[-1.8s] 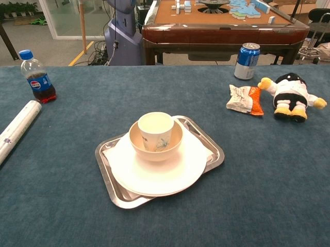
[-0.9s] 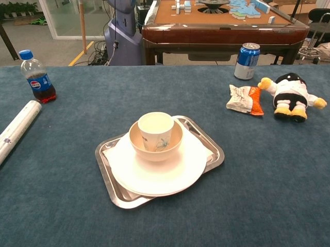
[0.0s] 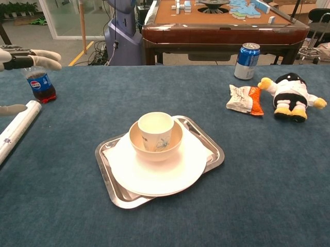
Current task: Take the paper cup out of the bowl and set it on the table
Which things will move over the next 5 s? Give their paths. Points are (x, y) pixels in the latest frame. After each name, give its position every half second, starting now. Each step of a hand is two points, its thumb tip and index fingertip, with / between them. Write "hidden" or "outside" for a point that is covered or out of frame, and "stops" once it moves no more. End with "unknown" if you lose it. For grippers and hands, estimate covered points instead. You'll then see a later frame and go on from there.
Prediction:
five-fingered robot hand: (26, 108)/(61, 67) (50, 114)/(84, 77) (71, 122)/(105, 88) (92, 131)/(124, 101) (108, 134)/(136, 109) (116, 140)/(143, 115) (127, 148)/(155, 123) (133, 148)/(160, 125) (135, 147)/(154, 128) (136, 147)/(147, 133) (139, 146)/(145, 136)

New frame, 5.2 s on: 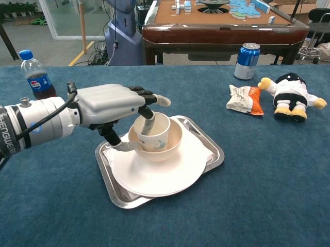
white paper cup with blue flower print: (153, 133) (150, 133) (145, 131) (142, 125) (141, 112) (138, 101) (130, 95) (121, 90) (110, 98) (111, 106) (113, 109)
five-fingered robot hand: (139, 145)/(143, 136) (139, 143)/(138, 137) (139, 140)/(134, 135) (136, 133)/(130, 128) (134, 121)/(127, 115) (131, 108)/(125, 102) (125, 100)/(119, 94) (115, 94)/(110, 89) (105, 101)/(100, 97) (107, 114)/(106, 109) (110, 115)/(118, 106)

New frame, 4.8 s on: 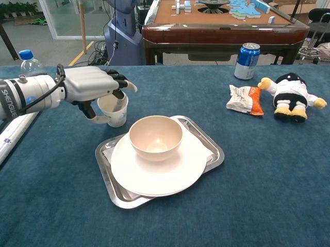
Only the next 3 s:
five-fingered robot hand: (110, 119)/(113, 113) (109, 110)/(125, 96) (83, 90)/(104, 70) outside outside outside outside

